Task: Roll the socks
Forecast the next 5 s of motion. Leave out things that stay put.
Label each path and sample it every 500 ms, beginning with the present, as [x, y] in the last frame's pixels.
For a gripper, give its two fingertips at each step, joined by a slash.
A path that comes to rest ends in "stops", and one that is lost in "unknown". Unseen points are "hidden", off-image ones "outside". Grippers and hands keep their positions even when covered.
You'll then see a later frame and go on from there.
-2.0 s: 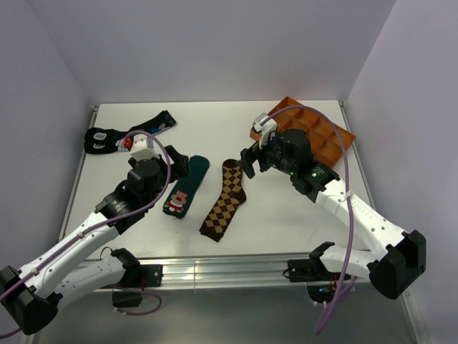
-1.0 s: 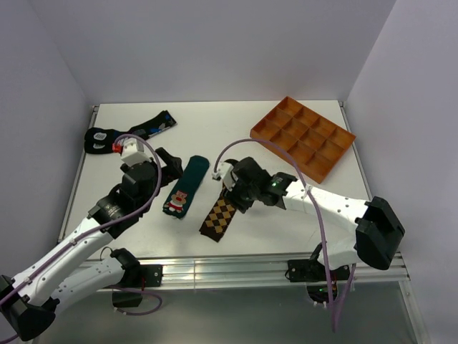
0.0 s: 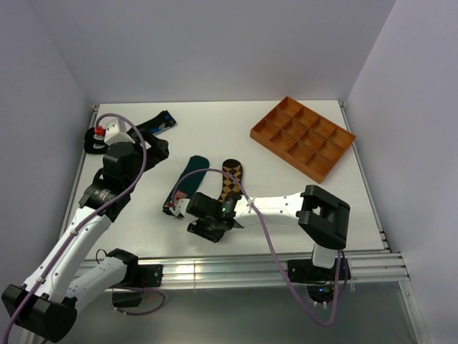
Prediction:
brown argyle sock: [226, 201] [226, 201] [226, 200] [229, 195] [231, 193] stops
robot's left gripper: [145, 153]/[165, 141] [145, 152]/[165, 140] [148, 158]/[168, 148] [161, 169]/[169, 165] [169, 176]/[177, 172] [162, 173]/[171, 169] [152, 164]/[162, 157] [149, 162]/[159, 155] [149, 162]/[159, 155] [150, 165]/[160, 158] [166, 176]/[173, 173]
robot's right gripper: [207, 237]/[211, 227] [208, 239]/[211, 229] [209, 233]/[211, 230] [217, 217]/[218, 215] [223, 225]/[227, 216] [228, 222]/[231, 212] [226, 225]/[228, 216] [224, 230]/[226, 221] [225, 230]/[227, 221] [225, 224]/[226, 221] [221, 223]/[222, 223]

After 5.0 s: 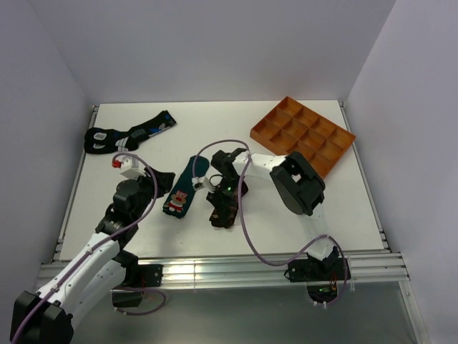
robot's left gripper: [166, 176]/[173, 173] [195, 192]/[201, 193] [209, 203]/[215, 207] [214, 204]/[221, 210] [214, 208]/[221, 213] [215, 208]/[221, 213] [217, 207]/[221, 210] [218, 208]/[222, 211] [214, 210]/[219, 213] [209, 201]/[217, 205] [214, 205]/[221, 210]

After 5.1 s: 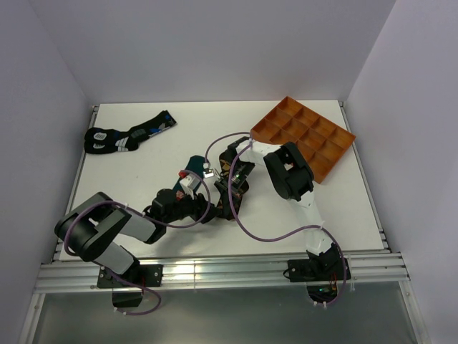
robot's left gripper: [214, 205]/[221, 210] [215, 209]/[221, 213] [220, 208]/[221, 209] [222, 211]/[222, 211] [223, 209]/[223, 209] [225, 208]/[225, 208] [226, 207]/[226, 207] [226, 207]/[226, 207] [224, 205]/[225, 205] stops
robot's right gripper: [225, 216]/[225, 215] [225, 215]/[225, 215] [225, 215]/[225, 215] [226, 215]/[228, 214] [226, 208]/[230, 203] [232, 214]/[236, 207] [233, 215]/[235, 208] [233, 213]/[235, 209] [235, 211]/[235, 211] [240, 210]/[240, 210] [240, 210]/[240, 210]

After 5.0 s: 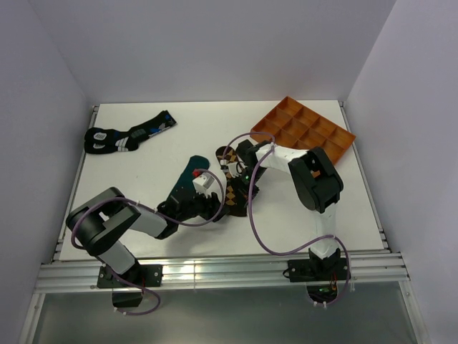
robot's left gripper: [221, 204]/[229, 209] [224, 204]/[232, 209] [230, 206]/[230, 206] [227, 209]/[227, 209] [229, 210]/[229, 210] [228, 213]/[228, 213] [230, 216]/[230, 216] [230, 216]/[230, 216] [230, 216]/[230, 216] [228, 215]/[229, 215] [223, 209]/[225, 208]
robot's right gripper: [240, 210]/[240, 210] [240, 210]/[240, 210] [240, 210]/[240, 210] [238, 202]/[248, 195] [255, 189]/[263, 183] [249, 213]/[251, 200] [242, 225]/[241, 213] [237, 226]/[236, 215] [236, 220]/[236, 217] [237, 221]/[237, 219] [243, 220]/[243, 219]

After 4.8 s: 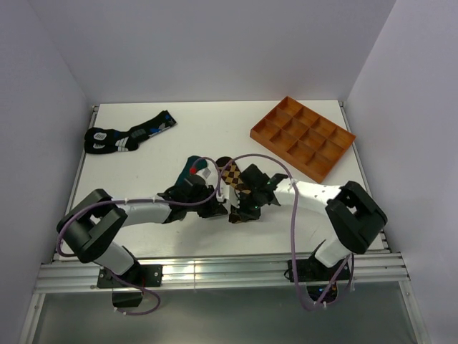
brown argyle sock: [239, 190] [242, 191] [244, 193] [246, 193] [248, 193] [251, 193] stops
robot's left gripper: [225, 212]/[227, 211] [222, 209]/[226, 208] [231, 207]/[239, 210] [238, 215]/[244, 219] [245, 216]/[246, 217] [251, 215]/[252, 215] [253, 215]/[254, 215] [254, 215]/[255, 215] [254, 218]/[255, 218] stops
robot's right gripper: [242, 220]/[242, 218] [243, 218]/[243, 217] [247, 221]/[247, 220] [248, 220]/[248, 220] [249, 219]/[250, 219] [253, 218]/[256, 214] [265, 199]/[270, 194] [274, 206]/[278, 198] [262, 221]/[262, 210] [261, 226]/[261, 215] [260, 222]/[260, 219]

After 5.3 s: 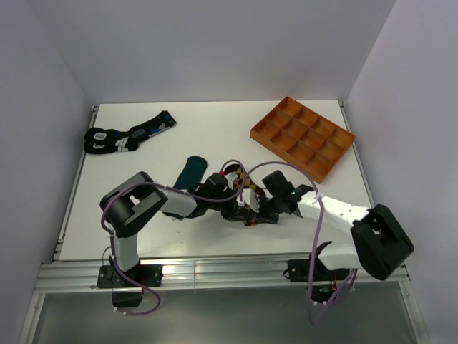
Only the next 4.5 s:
robot's left gripper: [250, 218]/[251, 217] [243, 214]/[247, 212] [241, 210]/[247, 212] [250, 213]/[257, 219] [256, 216]/[258, 218] [259, 215]/[260, 216] [257, 219]/[258, 219] [255, 221]/[256, 221] stops
robot's right gripper: [259, 221]/[259, 218] [259, 218]/[259, 216] [260, 221]/[260, 220] [261, 221]/[261, 220] [262, 221]/[262, 220] [263, 217]/[266, 213] [271, 204]/[276, 197] [271, 215]/[274, 205] [262, 228]/[263, 217] [261, 224]/[261, 222]

